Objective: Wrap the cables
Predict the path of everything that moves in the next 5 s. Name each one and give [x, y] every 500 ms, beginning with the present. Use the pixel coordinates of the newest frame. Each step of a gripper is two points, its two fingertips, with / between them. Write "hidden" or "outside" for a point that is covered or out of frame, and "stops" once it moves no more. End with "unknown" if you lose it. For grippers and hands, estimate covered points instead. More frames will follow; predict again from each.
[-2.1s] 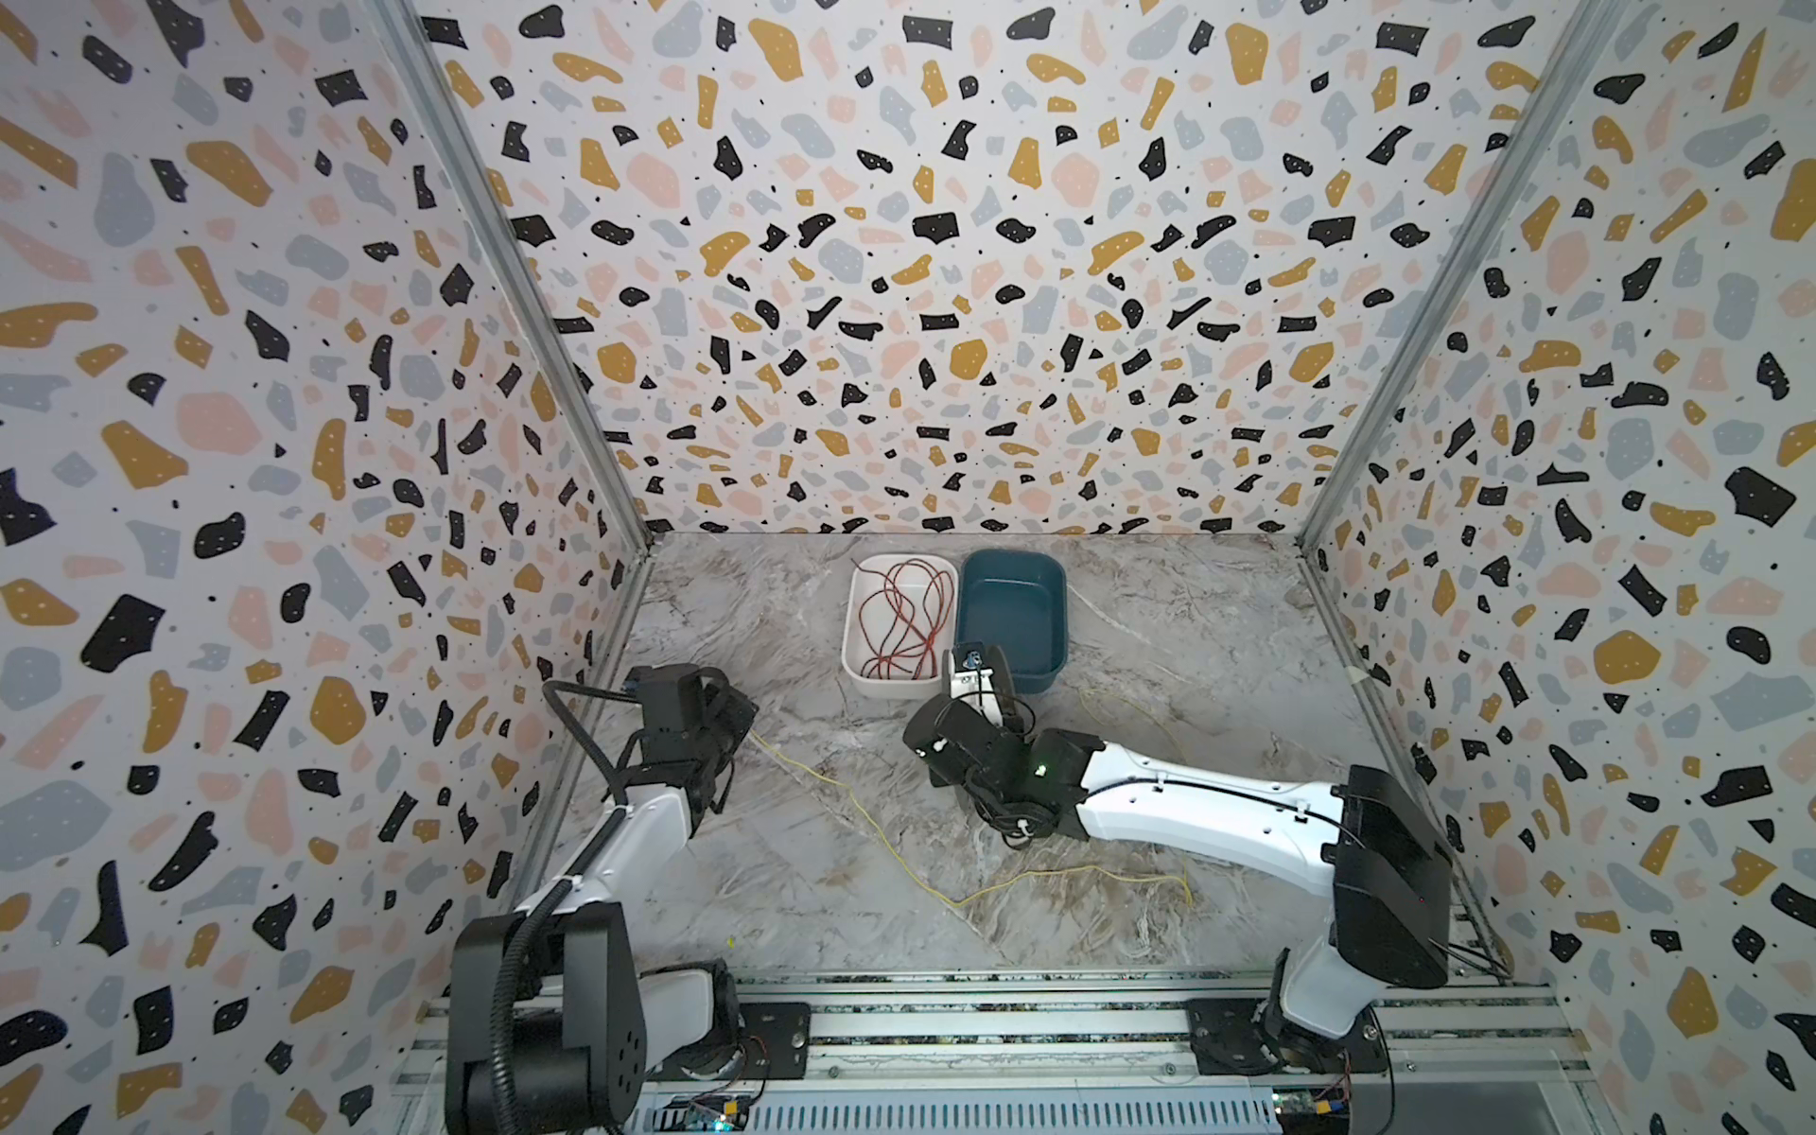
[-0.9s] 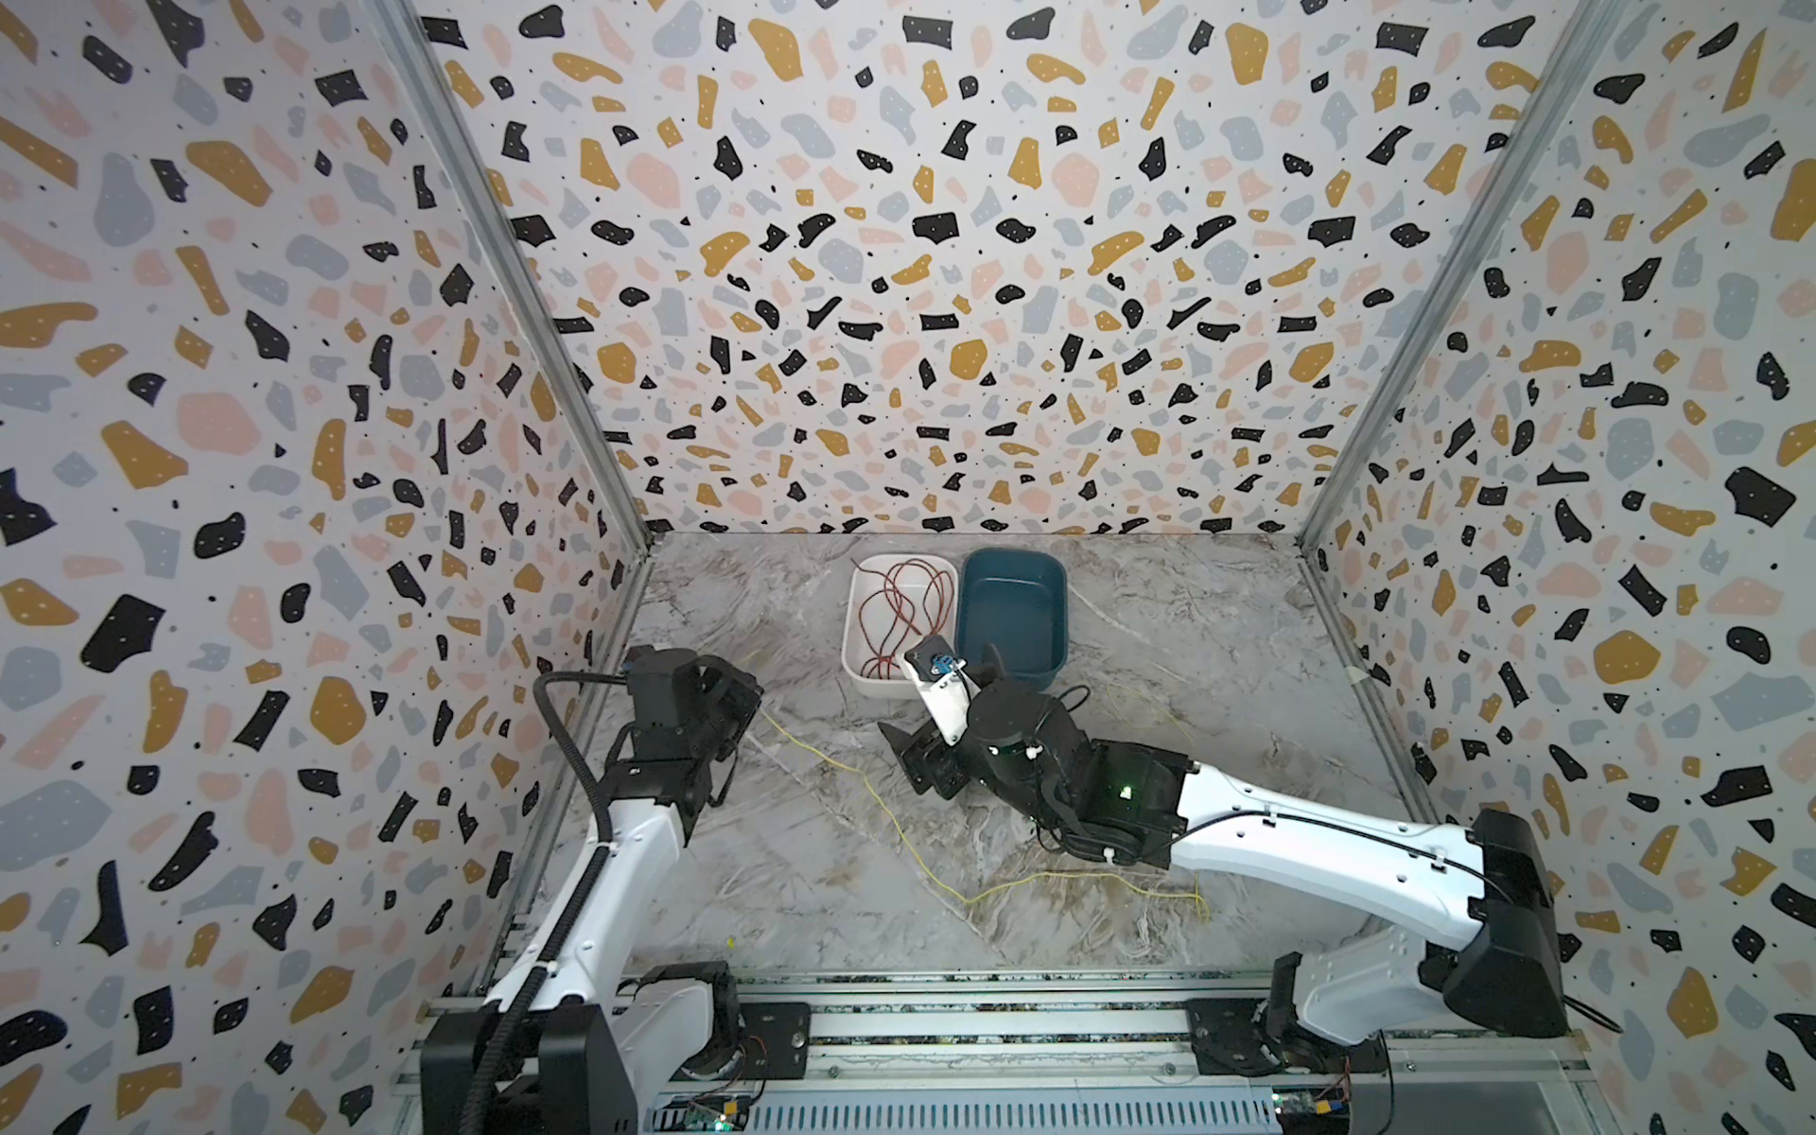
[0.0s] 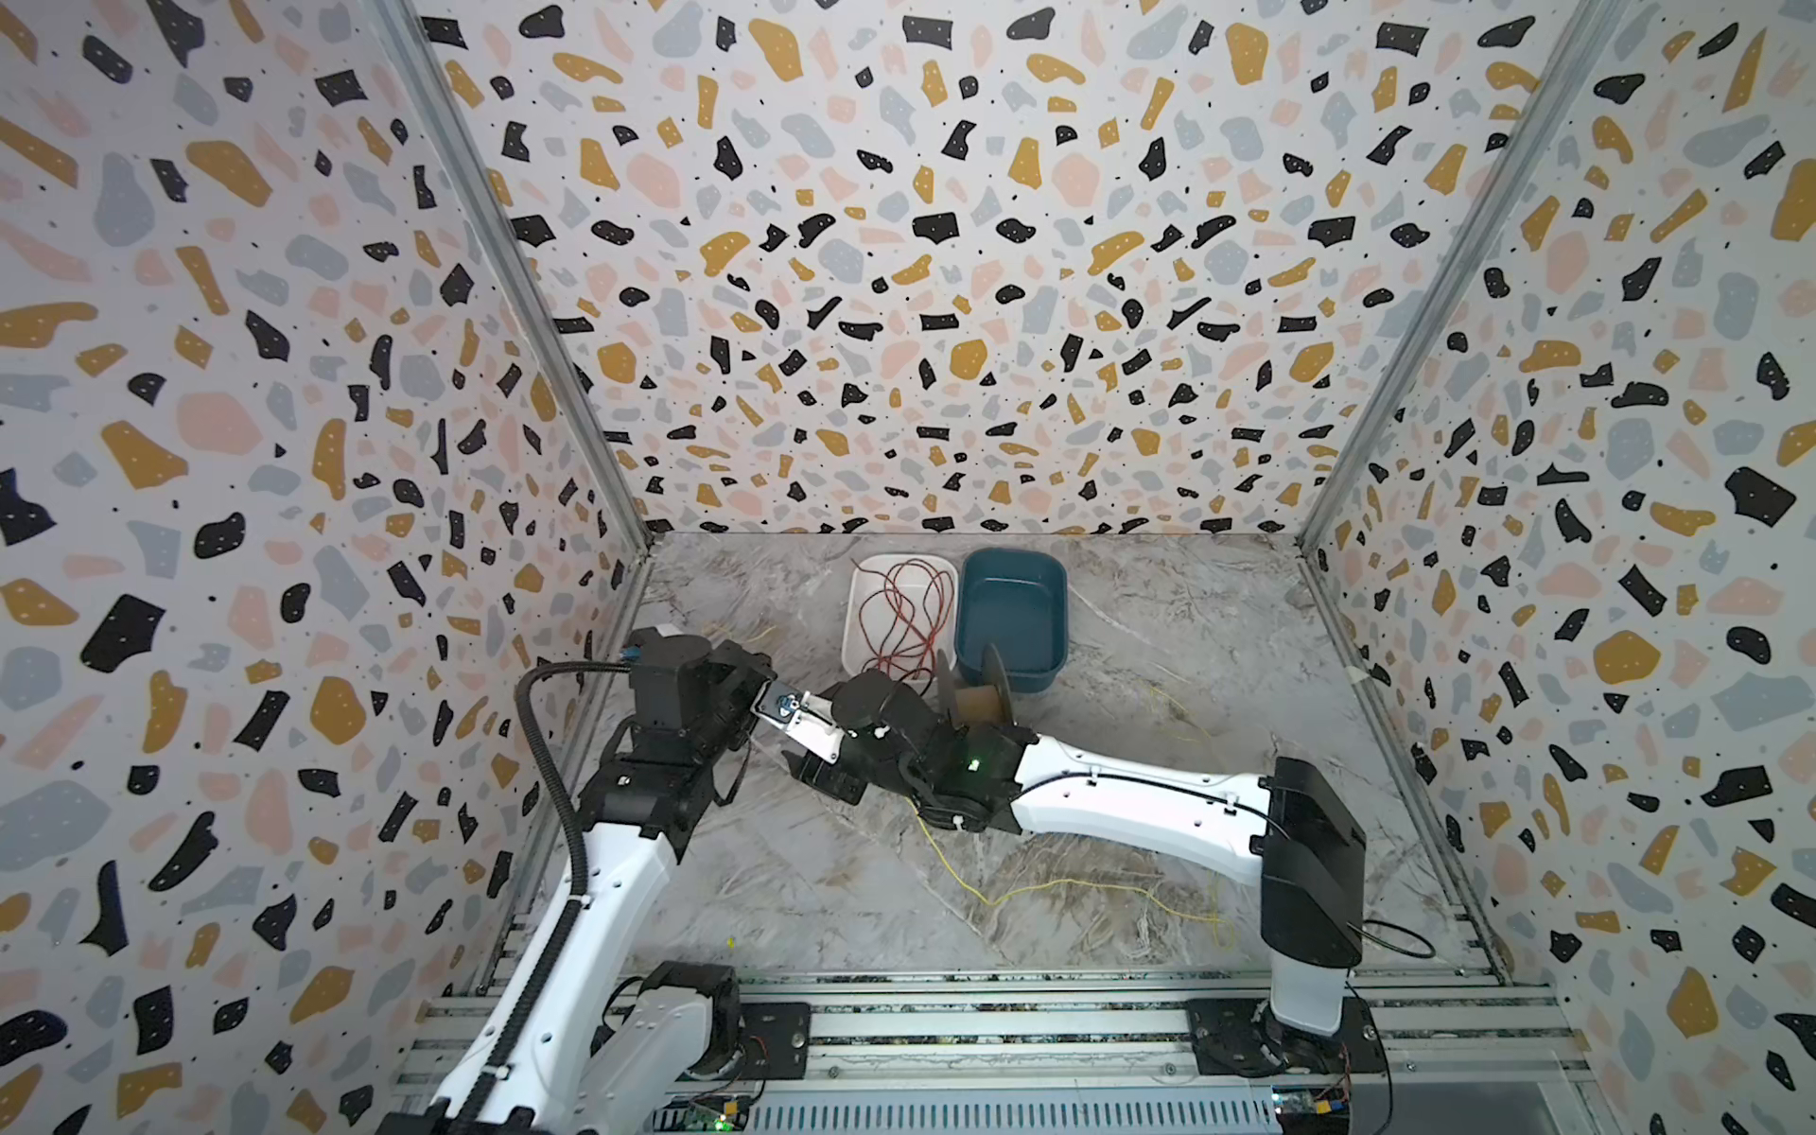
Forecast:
thin yellow cable: [948, 860] [962, 846] [964, 848] [986, 823] [1022, 780] [1065, 733] [1095, 687] [1092, 665] [1082, 672] [1075, 690] [1075, 689]
robot's left gripper: [767, 655]/[767, 655] [764, 655]/[764, 655] [762, 655]/[766, 647] [755, 669]/[783, 623] [742, 599]/[786, 561] [747, 559]/[795, 544] [804, 556]/[858, 570] [809, 544]/[864, 568] [800, 534]/[856, 560] [809, 530]/[856, 552] [823, 536]/[862, 557]
robot's right gripper: [786, 741]/[812, 696] [807, 708]/[813, 699] [813, 693]/[813, 693] [832, 680]/[832, 680] [868, 652]/[868, 651] [966, 593]/[966, 592] [988, 558]/[988, 558] [991, 554]/[991, 554] [982, 575]/[982, 574] [955, 595]/[955, 595] [955, 597]/[956, 597]

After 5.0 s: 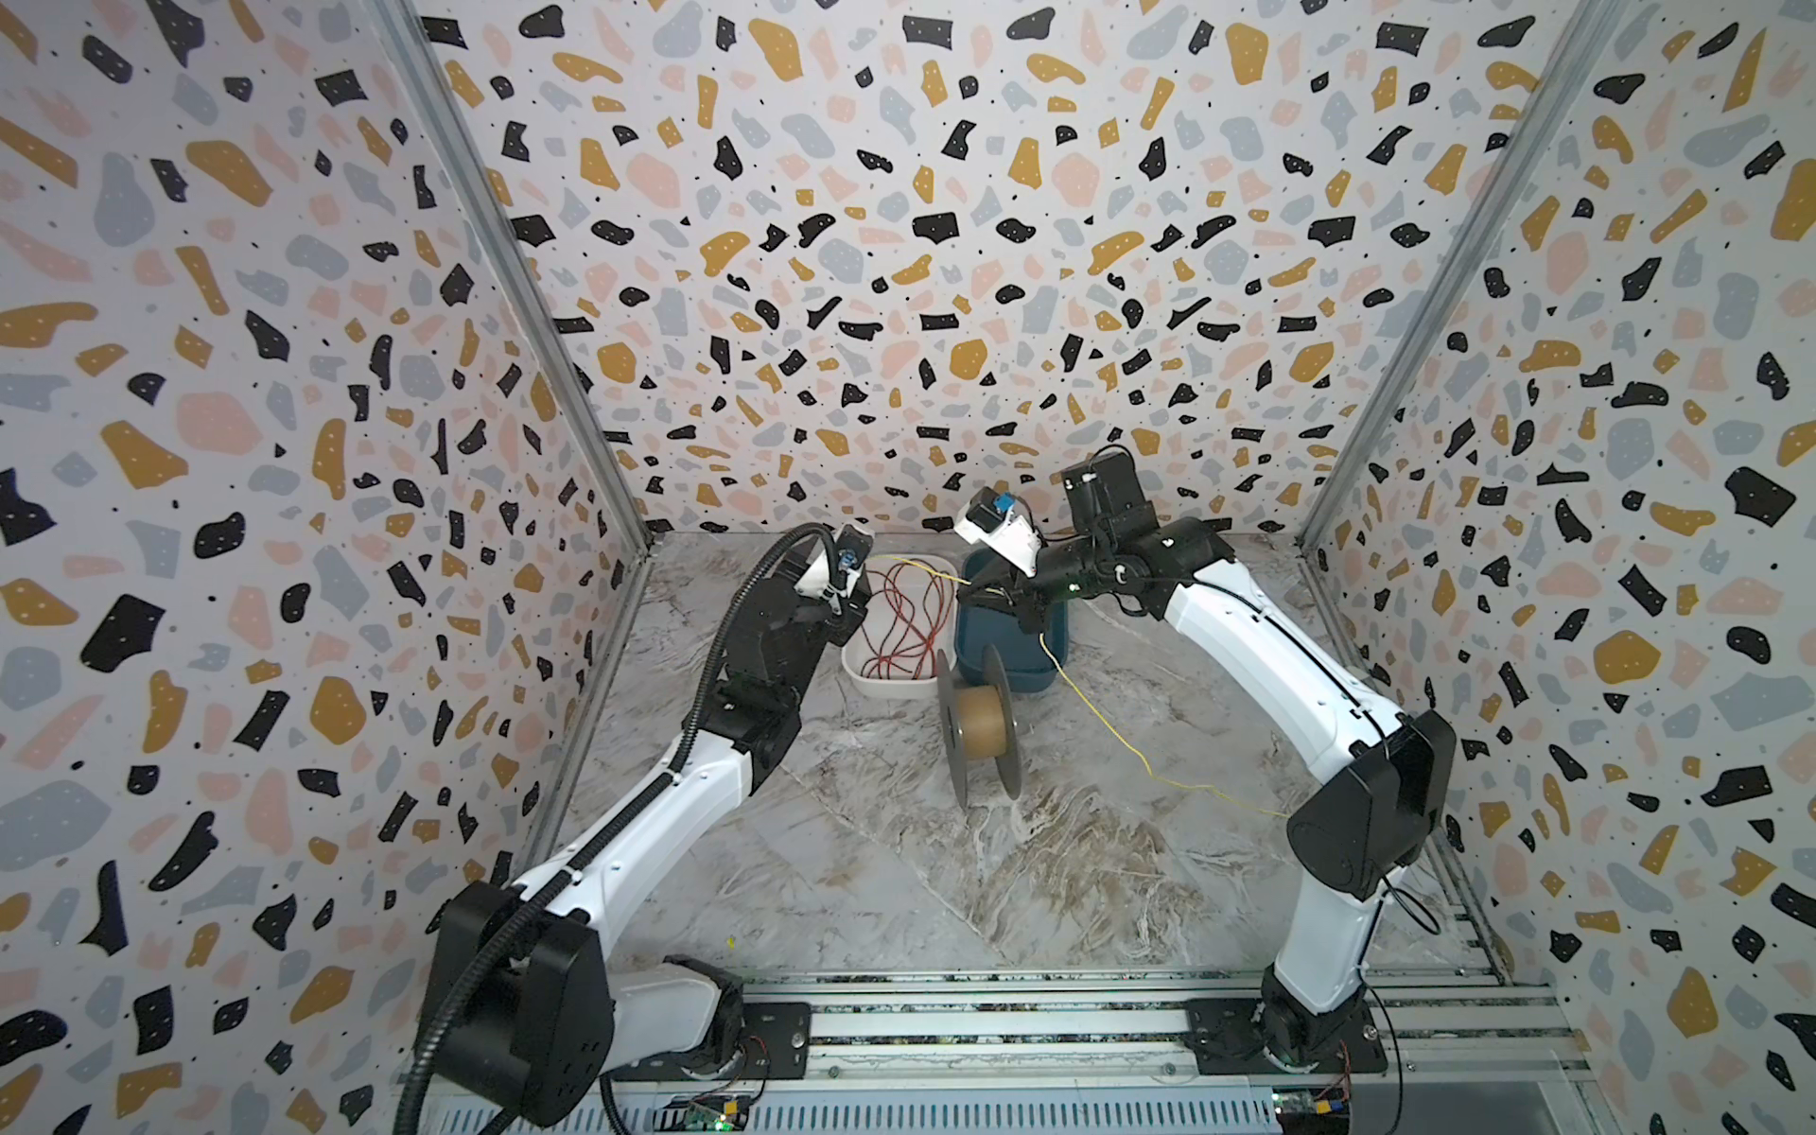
thin yellow cable: [1075, 690] [1073, 687] [1073, 687] [1073, 687] [1089, 687] [1101, 688] [1110, 689] [1118, 694] [1128, 708] [1136, 720] [1144, 728]
robot's left gripper: [821, 536]/[860, 556] [832, 534]/[867, 555] [845, 543]/[850, 546] [848, 543]/[848, 543] [872, 531]/[872, 531] [882, 528]/[882, 528] [882, 548]/[882, 548] [882, 554]/[882, 554] [841, 522]/[918, 554] [855, 611]/[915, 612] [910, 670]/[962, 659]
robot's right gripper: [956, 598]/[956, 597] [953, 595]/[953, 595] [954, 592]/[954, 592] [951, 581]/[951, 581] [919, 616]/[948, 559] [942, 561]/[989, 496] [917, 532]/[937, 497] [919, 530]/[921, 527] [957, 543]/[957, 543] [1060, 534]/[1061, 533] [1081, 558]/[1082, 558]

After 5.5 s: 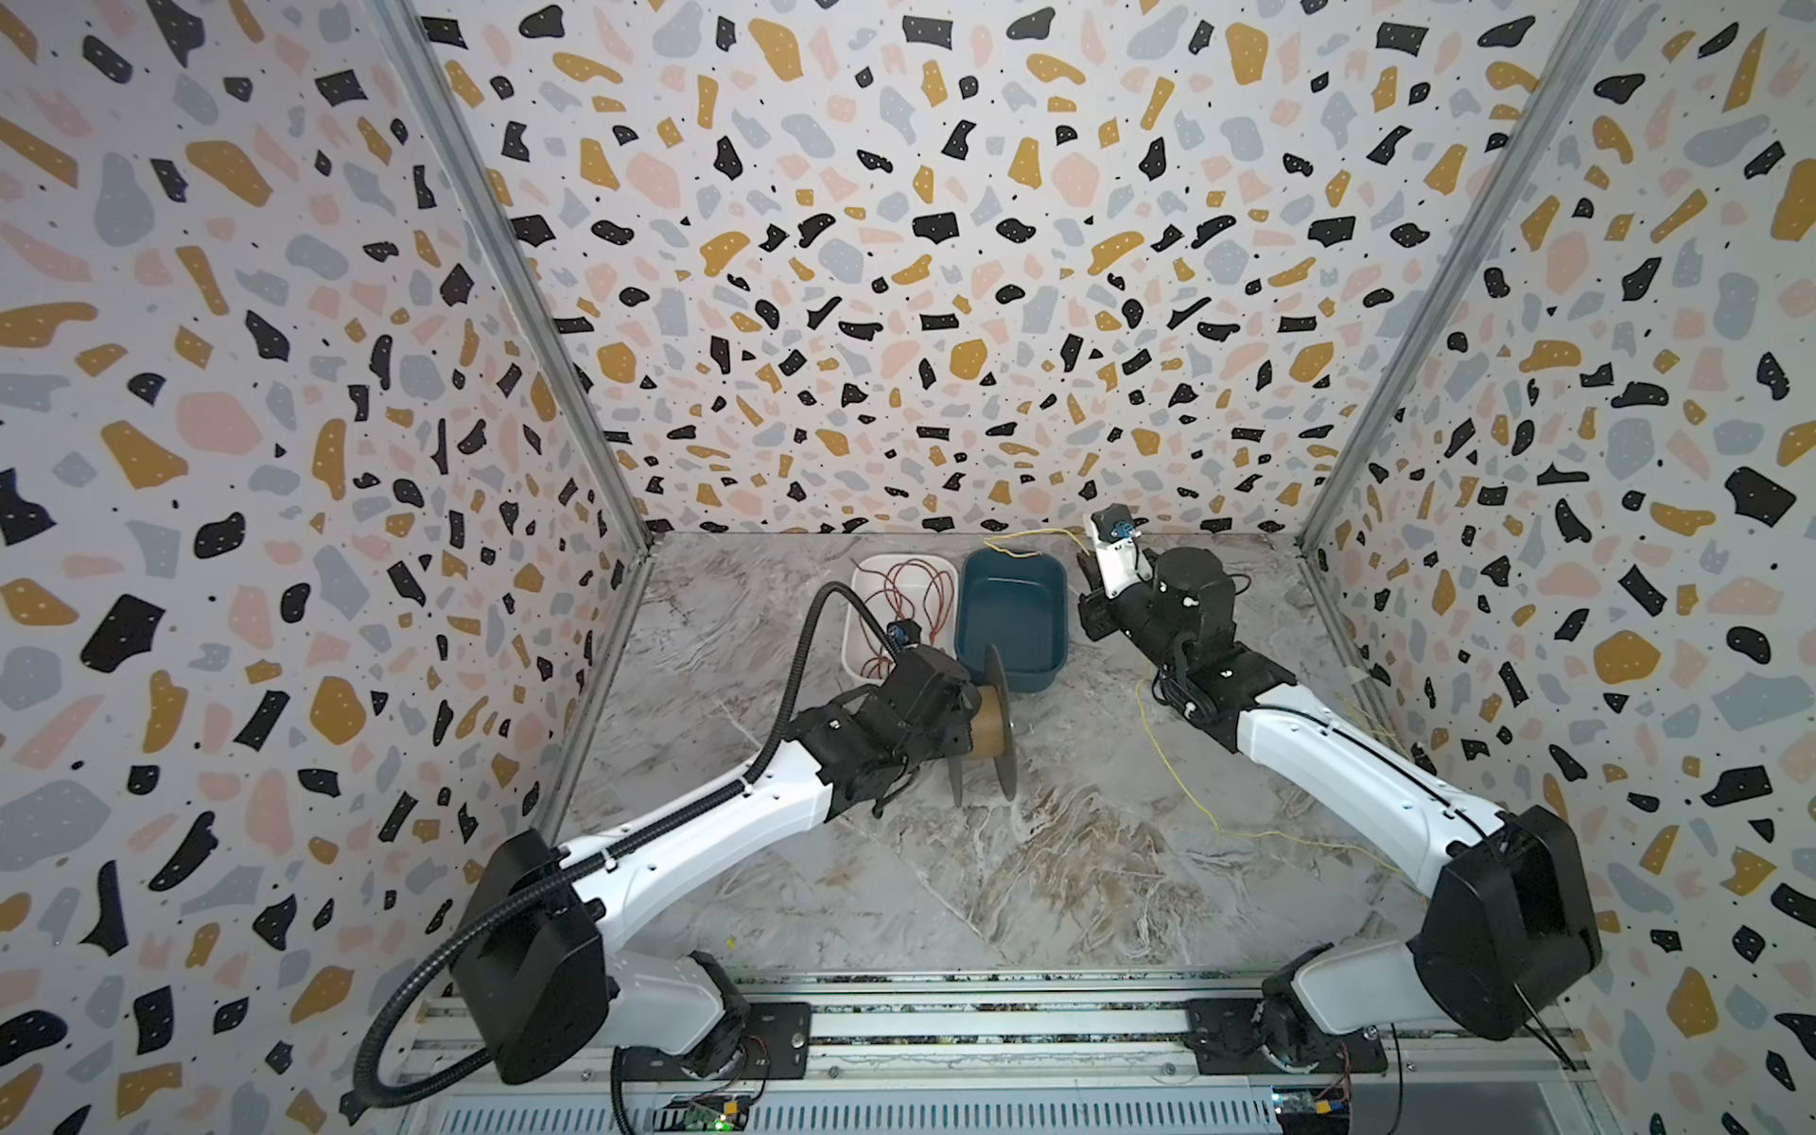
grey spool with brown core: [979, 726] [962, 725] [948, 723] [947, 719] [946, 715] [945, 712] [945, 712] [945, 712] [940, 716] [929, 725] [925, 729]
robot's left gripper: [938, 712]/[966, 706] [943, 705]/[944, 705] [931, 697]/[931, 697] [906, 680]/[906, 680] [923, 676]/[927, 679] [901, 646]/[941, 672] [859, 673]/[919, 701] [866, 663]/[924, 696] [895, 661]/[944, 691] [908, 659]/[945, 683] [920, 659]/[937, 670]
robot's right gripper: [1082, 552]/[1083, 552] [1087, 551]/[1087, 551] [1082, 559]/[1082, 558] [1078, 565]/[1079, 565] [1079, 570]/[1079, 569] [1059, 591]/[1059, 591] [1026, 628]/[1026, 628] [998, 643]/[998, 643] [991, 656]/[992, 655] stops

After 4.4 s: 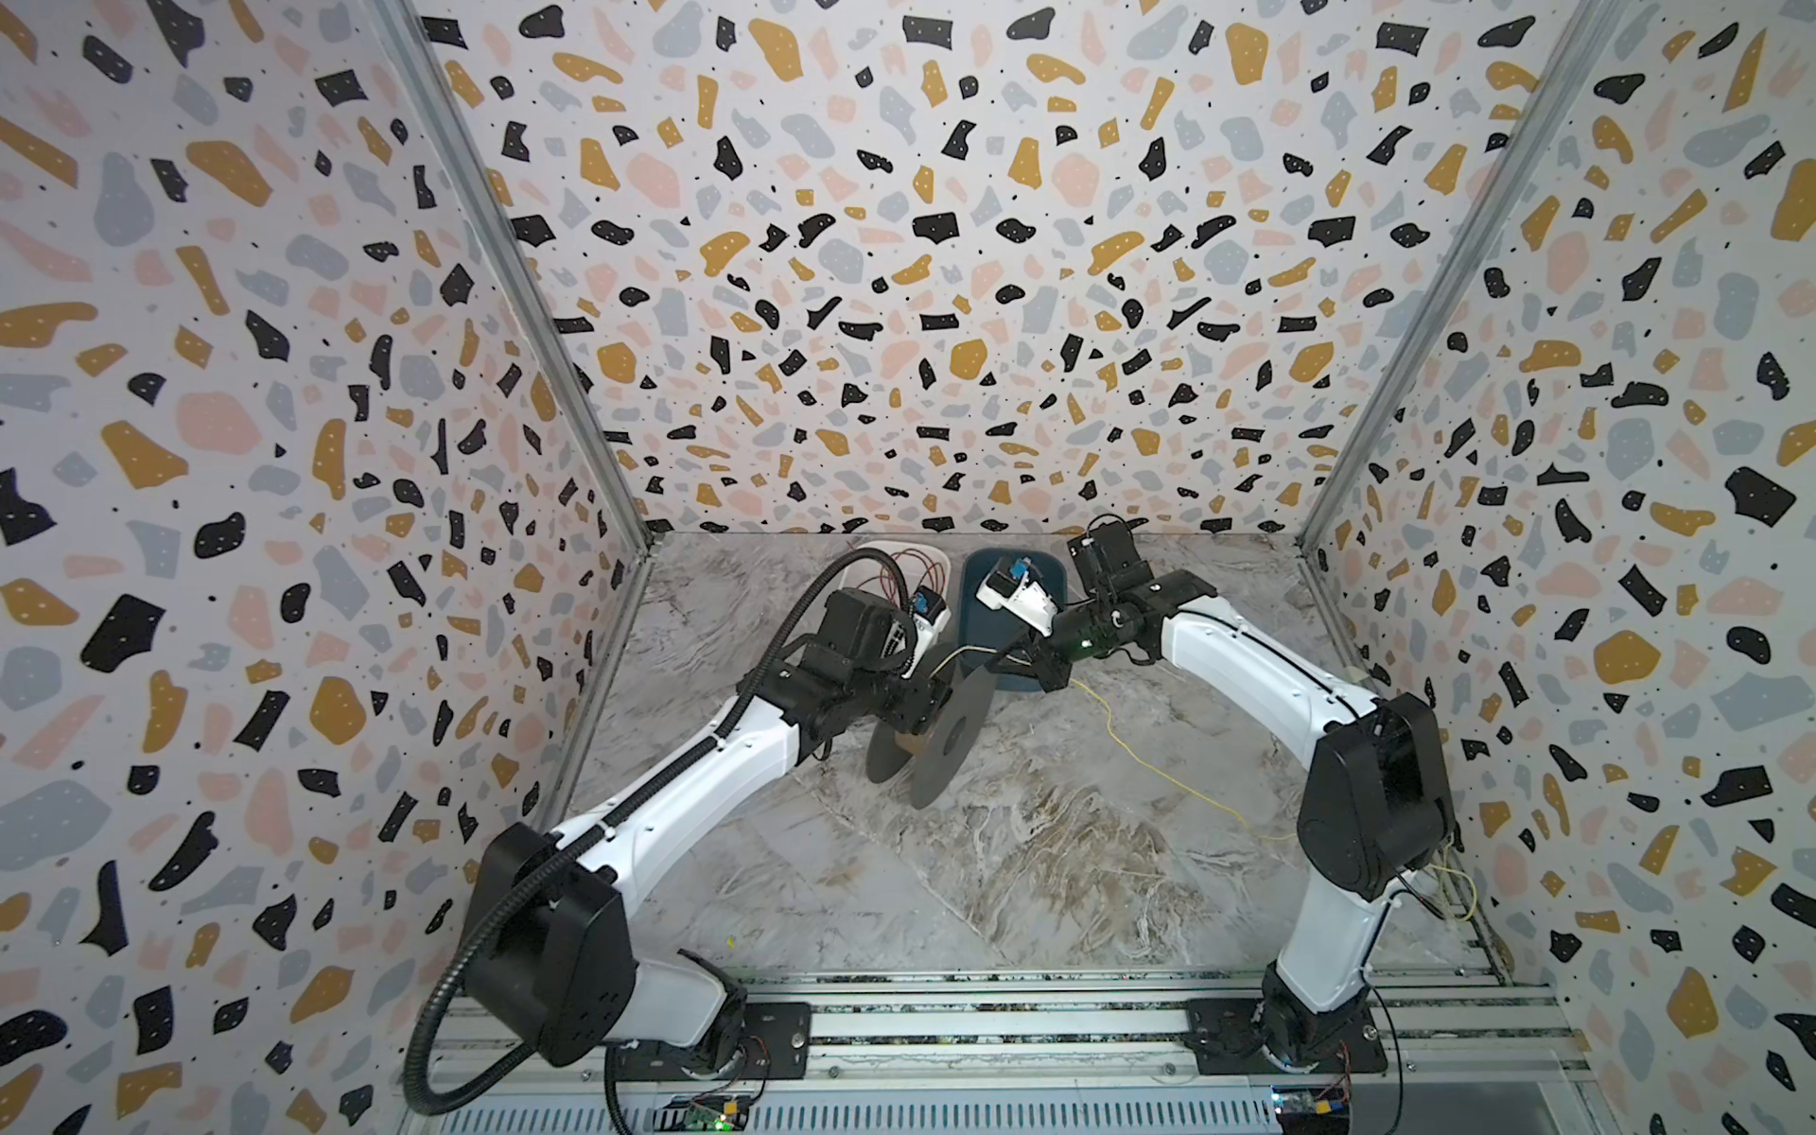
thin yellow cable: [1149, 766] [1148, 764] [1145, 757] [1144, 746] [1141, 728] [1138, 707] [1135, 690] [1131, 668] [1123, 631] [1097, 638] [1058, 697]
grey spool with brown core: [931, 724] [925, 729] [928, 729] [927, 729] [912, 722] [891, 710] [873, 702] [880, 685] [890, 652] [893, 605] [888, 579]
robot's left gripper: [908, 661]/[949, 687] [917, 659]/[938, 672] [925, 663]/[932, 667] [929, 663]/[930, 664] [905, 651]/[907, 651] [881, 632]/[882, 633] [866, 629]/[868, 629] [865, 621]/[867, 621] [872, 578]/[873, 578] [859, 546]/[861, 546] [831, 511]/[832, 510]
robot's right gripper: [986, 664]/[986, 664] [984, 660]/[984, 659] [982, 652]/[982, 652] [981, 651]/[981, 650] [999, 646]/[1032, 605] [1026, 633]/[1060, 602] [1038, 658]/[1057, 641] [1061, 655]/[1061, 654] [1043, 605]/[1043, 605] [1015, 619]/[1015, 619] [956, 666]/[957, 665]

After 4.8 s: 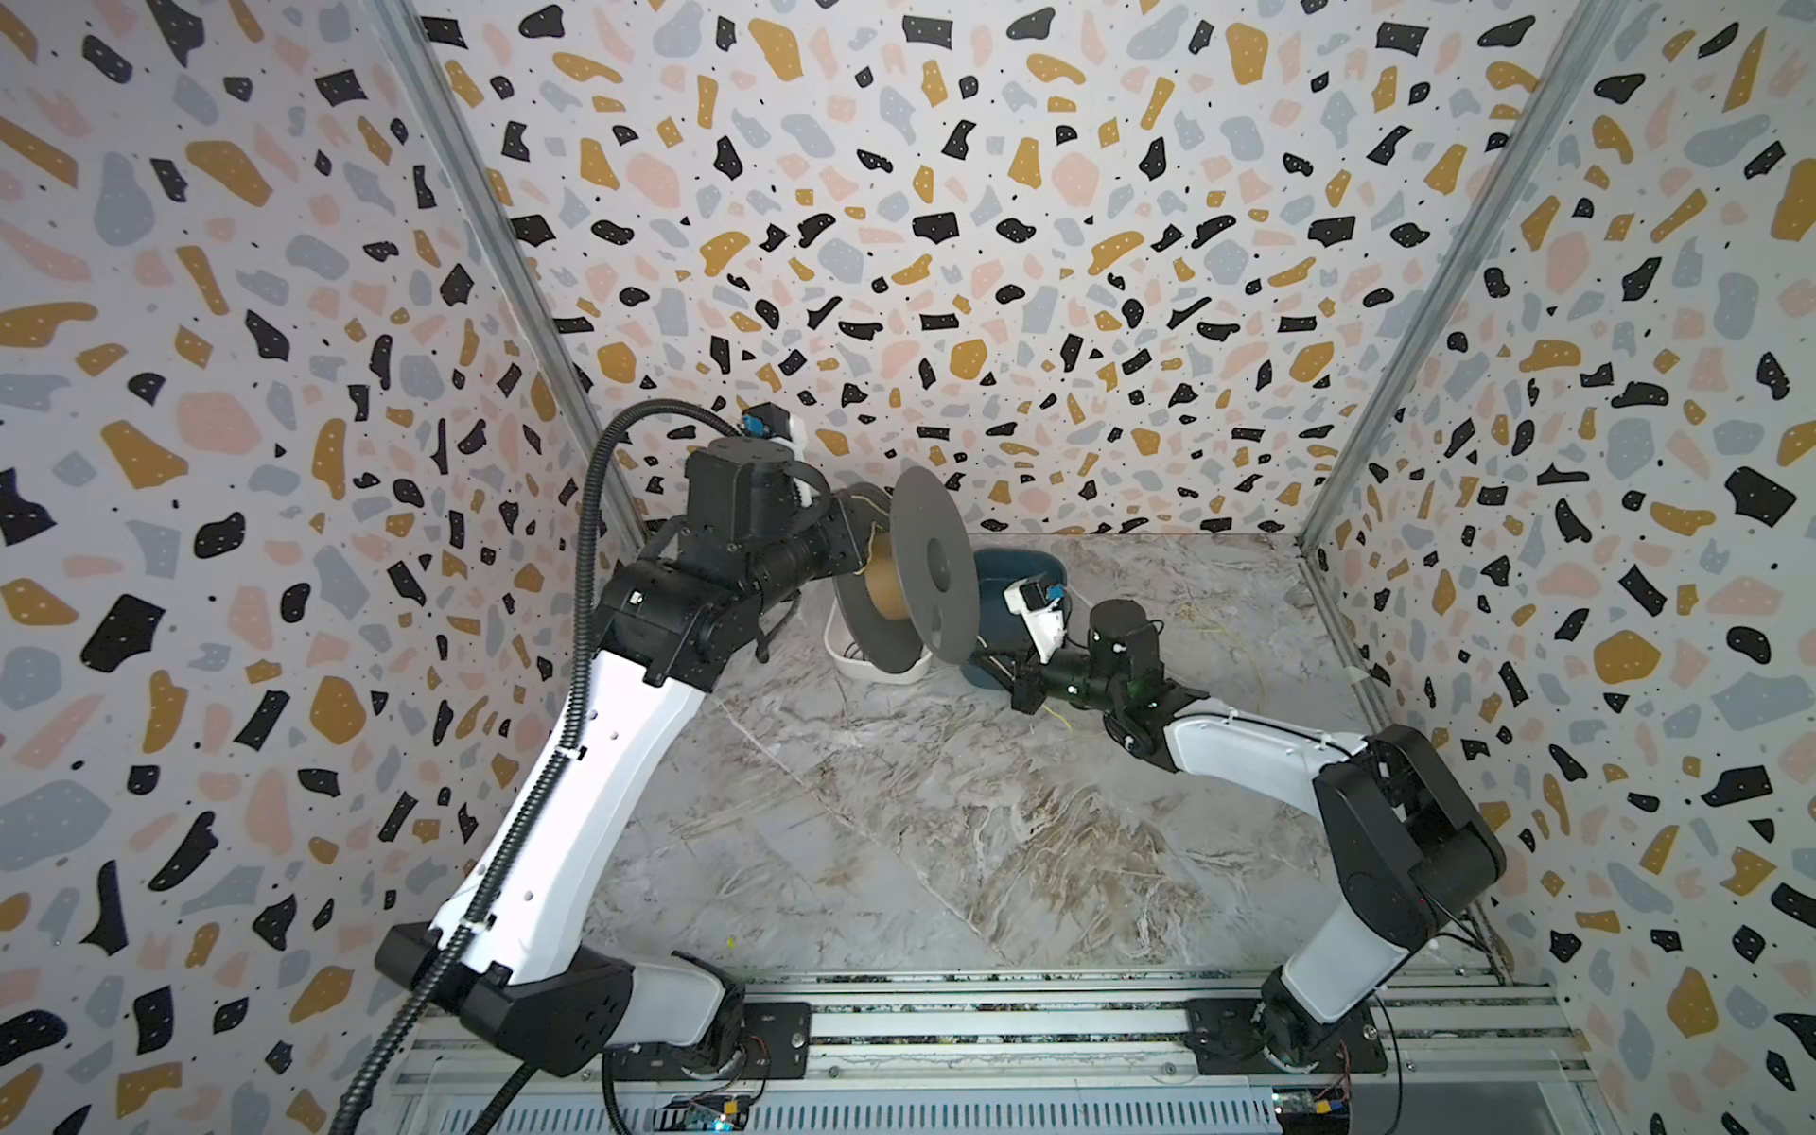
thin yellow cable: [1064, 695] [1050, 701] [1078, 681] [1078, 691] [1070, 707] [1053, 728] [1037, 749] [1032, 754] [1035, 749] [1036, 703] [1036, 630]
grey spool with brown core: [902, 573] [866, 587] [846, 602] [852, 600] [851, 599] [847, 599] [842, 599] [838, 602] [835, 608] [846, 630] [866, 664]
robot's left gripper: [851, 511]/[852, 510] [808, 531]/[809, 530] [774, 541]/[776, 540] [784, 547]/[786, 546] [790, 539]/[791, 538] [783, 536]/[784, 535] [787, 528]/[788, 528] [792, 532]/[793, 531] [783, 527]/[784, 526] [812, 558]/[813, 558] [834, 586]/[835, 586]
robot's right gripper: [977, 651]/[977, 650] [936, 689]/[936, 689] [903, 692]/[904, 692] [931, 680]/[931, 679] [942, 665]/[957, 655] [954, 666]/[994, 636] [964, 745]/[995, 699] [963, 784]/[977, 755] [933, 768]/[934, 767] [916, 674]/[916, 673] [919, 587]/[920, 587]

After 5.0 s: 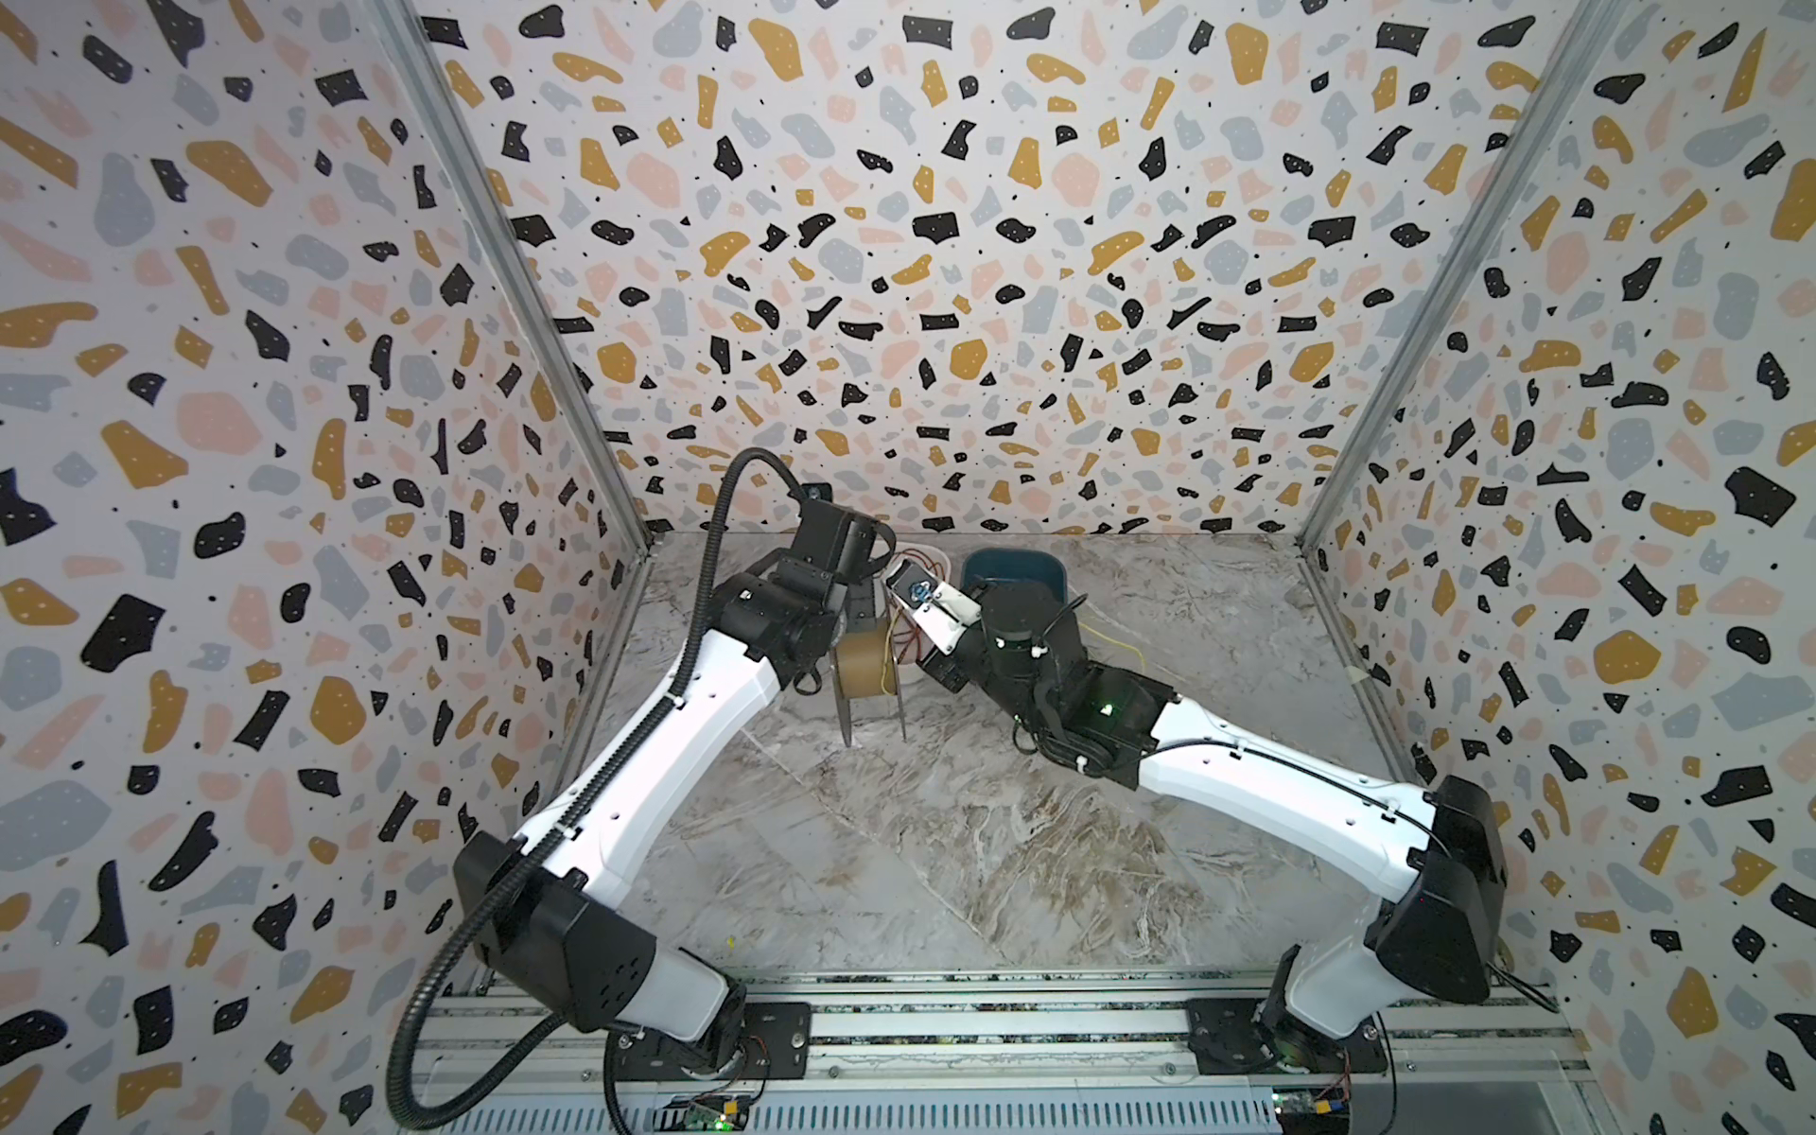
thin yellow cable: [1036, 630] [1036, 610] [1036, 596] [1044, 604] [1067, 593] [1084, 587] [1104, 579] [1137, 614] [1117, 603] stops
grey spool with brown core: [866, 664] [891, 667] [885, 658] [882, 655] [911, 653] [938, 649] [969, 646] [981, 648] stops
robot's left gripper: [834, 586]/[835, 586] [871, 584]/[872, 584] [878, 574]/[878, 574] [874, 570]/[875, 570] [898, 567]/[899, 567] [920, 549]/[922, 549] [957, 553]/[958, 553] [970, 560]/[971, 561] stops
robot's right gripper: [919, 587]/[919, 587] [935, 564]/[935, 563] [948, 569]/[952, 565] [969, 608]/[982, 593] [1011, 608]/[1032, 591] [1056, 613]/[1102, 582] [1098, 632]/[1172, 597] [1105, 608]/[1177, 580] [1119, 597]/[1167, 578] [1101, 599]/[1152, 575] [1105, 588]/[1108, 586]

